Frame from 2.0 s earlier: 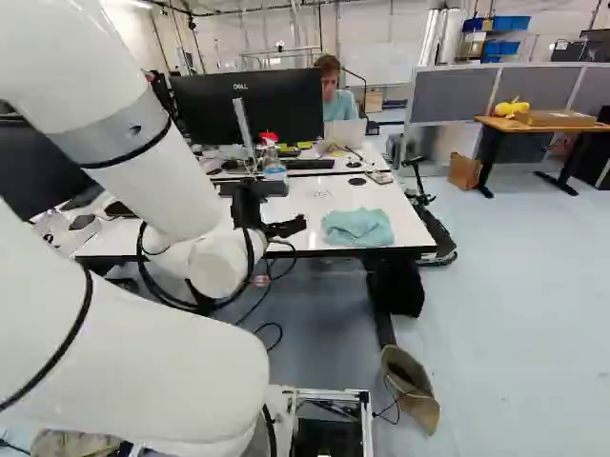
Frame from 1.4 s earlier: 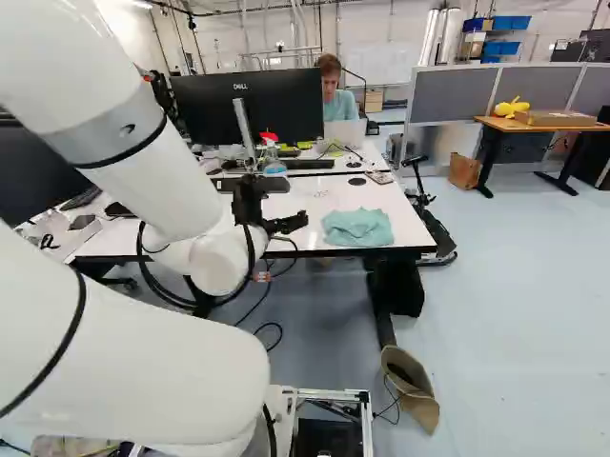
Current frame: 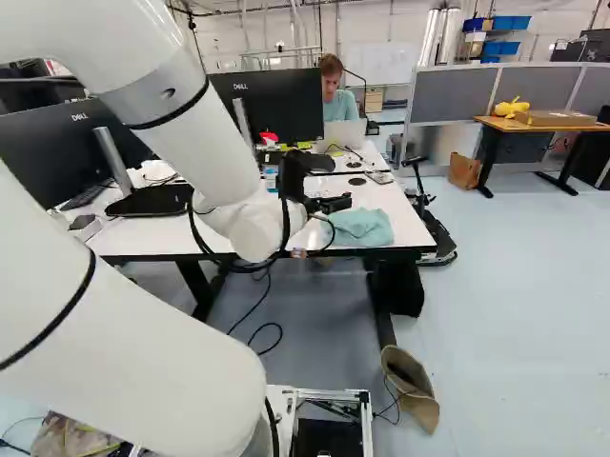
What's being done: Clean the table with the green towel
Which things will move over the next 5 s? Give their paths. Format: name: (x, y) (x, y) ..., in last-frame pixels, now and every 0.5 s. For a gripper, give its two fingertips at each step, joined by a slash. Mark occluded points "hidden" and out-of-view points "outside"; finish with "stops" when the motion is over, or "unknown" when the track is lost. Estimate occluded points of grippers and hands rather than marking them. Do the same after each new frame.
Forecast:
green towel: (358, 228) (358, 228) (358, 228) (358, 228) (358, 228) (358, 228) (362, 227) (361, 226) (352, 220) (337, 214) (320, 211)
robot's right gripper: (308, 192)/(350, 197) (325, 190)/(367, 197) (341, 192)/(383, 201) (348, 208)/(389, 219) (344, 220)/(383, 231) (342, 224)/(382, 235) (355, 228)/(371, 232) (362, 229)/(364, 230) (353, 218)/(356, 218) (338, 209)/(340, 209) (322, 207)/(324, 207)

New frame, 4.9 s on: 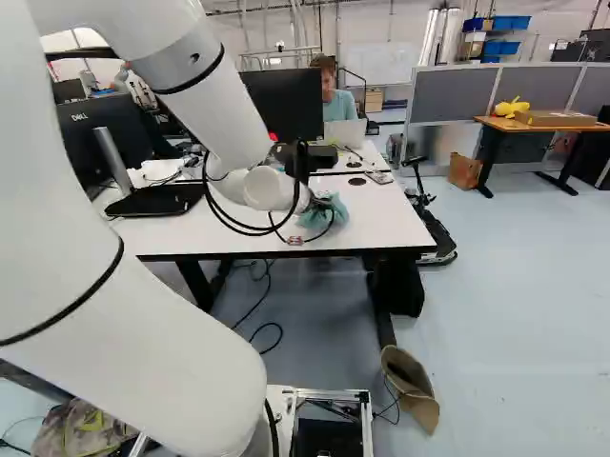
green towel: (323, 211) (309, 210) (306, 216) (306, 219) (305, 221) (301, 220) (295, 218) (298, 210) (307, 210) (302, 218) (294, 221)
robot's right gripper: (325, 207)/(327, 207) (310, 205)/(312, 205) (307, 209)/(309, 209) (307, 215)/(309, 215) (306, 226)/(308, 226) (299, 226)/(301, 226) (294, 221)/(296, 221) (299, 213)/(301, 213) (310, 215)/(312, 215) (306, 223)/(307, 223) (293, 227)/(295, 227)

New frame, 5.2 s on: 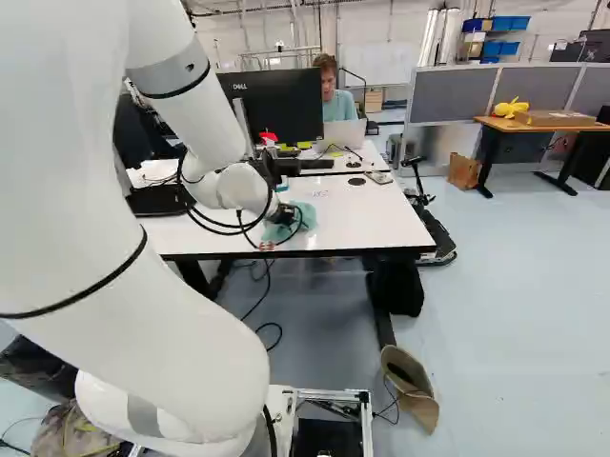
green towel: (290, 221) (286, 215) (291, 209) (299, 210) (300, 217) (296, 221) (289, 218) (280, 217) (271, 219) (265, 219) (269, 211)
robot's right gripper: (289, 225)/(291, 225) (286, 218)/(288, 218) (292, 211)/(294, 211) (304, 213)/(305, 213) (302, 221)/(304, 221) (297, 225)/(300, 225) (291, 213)/(293, 213) (277, 213)/(279, 213) (264, 216)/(266, 215) (264, 215)/(266, 215) (269, 203)/(271, 202)

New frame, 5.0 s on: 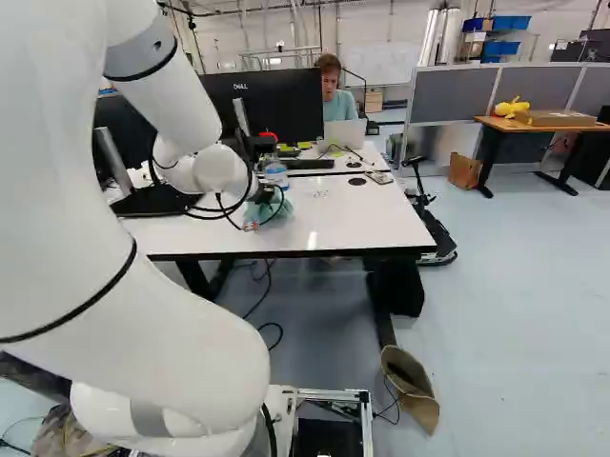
green towel: (269, 211) (281, 204) (294, 199) (302, 192) (311, 189) (318, 185) (323, 185) (324, 187) (324, 189) (320, 192) (318, 195)
robot's right gripper: (269, 203)/(271, 202) (283, 197)/(285, 197) (296, 192)/(298, 192) (306, 187)/(308, 187) (314, 181)/(315, 181) (321, 176)/(322, 176) (326, 180)/(328, 180) (326, 185)/(328, 185) (326, 188)/(327, 188) (321, 191)/(323, 191) (317, 196)/(319, 196)

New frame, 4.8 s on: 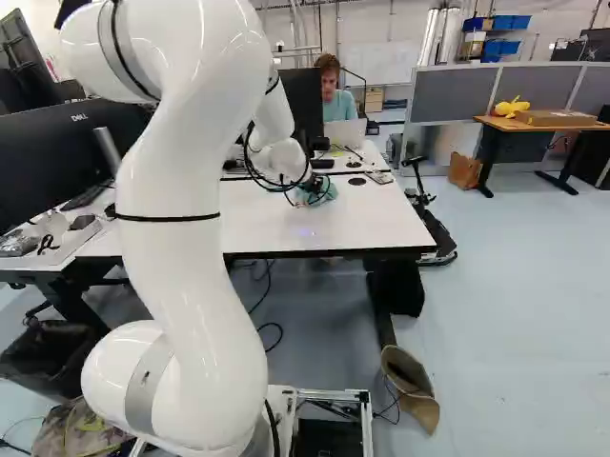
green towel: (316, 193) (319, 197) (330, 195) (331, 190) (324, 188) (312, 189) (306, 191) (310, 195) (317, 196) (325, 194) (328, 189)
robot's right gripper: (317, 194)/(319, 194) (323, 197)/(325, 197) (335, 194)/(336, 194) (335, 188)/(337, 189) (326, 186)/(328, 186) (314, 187)/(316, 187) (307, 191)/(308, 191) (309, 196)/(311, 196) (321, 195)/(323, 195) (333, 192)/(334, 192) (331, 187)/(333, 187)

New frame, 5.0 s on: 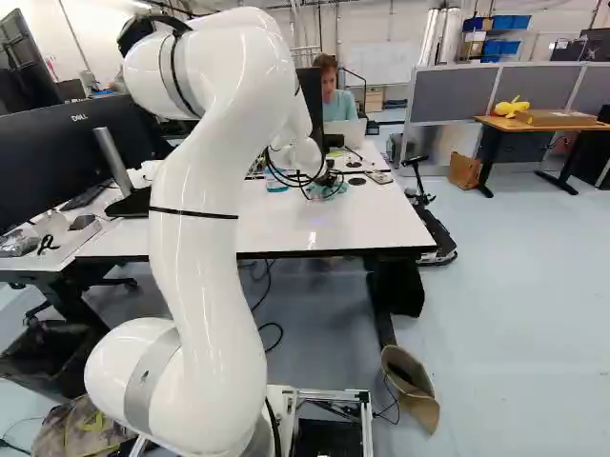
green towel: (328, 189) (319, 188) (315, 188) (310, 187) (302, 189) (291, 193) (286, 195) (287, 195) (288, 194) (288, 192) (298, 186)
robot's right gripper: (331, 187)/(333, 187) (321, 186)/(322, 186) (317, 183)/(318, 183) (313, 179)/(315, 179) (302, 183)/(304, 183) (290, 187)/(292, 187) (287, 189)/(289, 189) (289, 189)/(291, 190) (290, 189)/(292, 190) (291, 187)/(292, 187) (302, 178)/(303, 179)

